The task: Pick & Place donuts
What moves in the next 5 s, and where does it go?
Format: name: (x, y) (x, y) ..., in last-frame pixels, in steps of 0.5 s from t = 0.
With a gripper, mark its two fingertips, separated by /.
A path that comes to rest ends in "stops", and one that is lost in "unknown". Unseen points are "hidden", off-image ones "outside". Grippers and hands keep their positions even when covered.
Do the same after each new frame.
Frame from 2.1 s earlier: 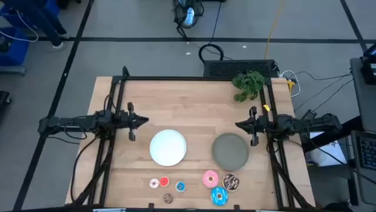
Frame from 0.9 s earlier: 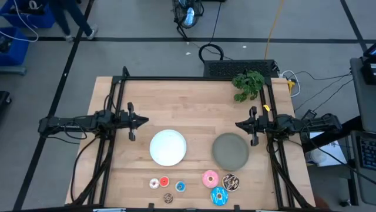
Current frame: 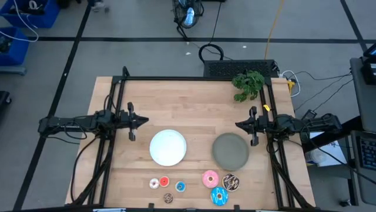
robot's left gripper: (150, 119)/(150, 120) (150, 119)/(150, 120) (150, 119)/(150, 120) (150, 119)/(150, 120) (149, 119)/(149, 120) (146, 114)/(146, 115) (153, 138)/(153, 139) (151, 162)/(151, 169) (152, 174)/(152, 186) (155, 178)/(154, 190) (156, 180)/(154, 192)

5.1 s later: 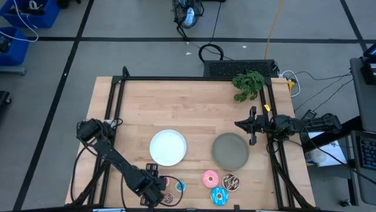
robot's left gripper: (156, 180)/(154, 192) (155, 178)/(154, 190) (155, 177)/(153, 189) (154, 180)/(153, 188) (156, 179)/(155, 188) (153, 169)/(152, 178) (150, 156)/(150, 165) (152, 149)/(153, 158) (162, 128)/(162, 137) (164, 122)/(165, 130) (165, 127)/(165, 134)

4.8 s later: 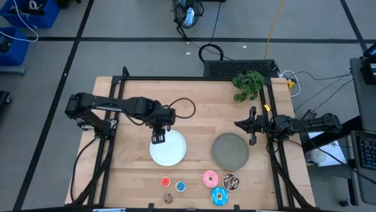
robot's left gripper: (163, 123)/(164, 131) (167, 130)/(167, 137) (165, 136)/(165, 143) (167, 135)/(166, 142) (163, 136)/(163, 143) (163, 137)/(163, 145) (165, 134)/(163, 146) (166, 131)/(165, 144) (170, 133)/(170, 140) (169, 140)/(169, 140) (163, 158)/(163, 158)

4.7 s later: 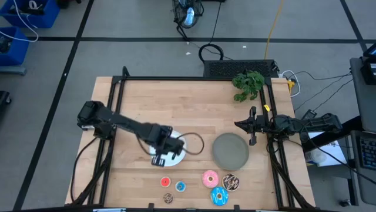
robot's left gripper: (166, 148)/(166, 148) (161, 161)/(161, 161) (167, 173)/(166, 173) (168, 180)/(168, 182) (170, 179)/(167, 183) (171, 179)/(167, 187) (172, 178)/(165, 191) (172, 178)/(165, 191) (169, 177)/(162, 189) stops

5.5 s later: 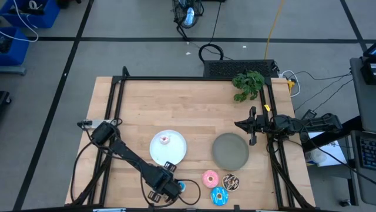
robot's left gripper: (167, 180)/(164, 187) (171, 177)/(167, 185) (172, 170)/(168, 178) (171, 169)/(167, 178) (176, 162)/(172, 170) (184, 144)/(180, 151) (184, 137)/(181, 145) (177, 143)/(174, 151) (163, 145)/(162, 153) (162, 147)/(161, 155) (161, 148)/(160, 156)

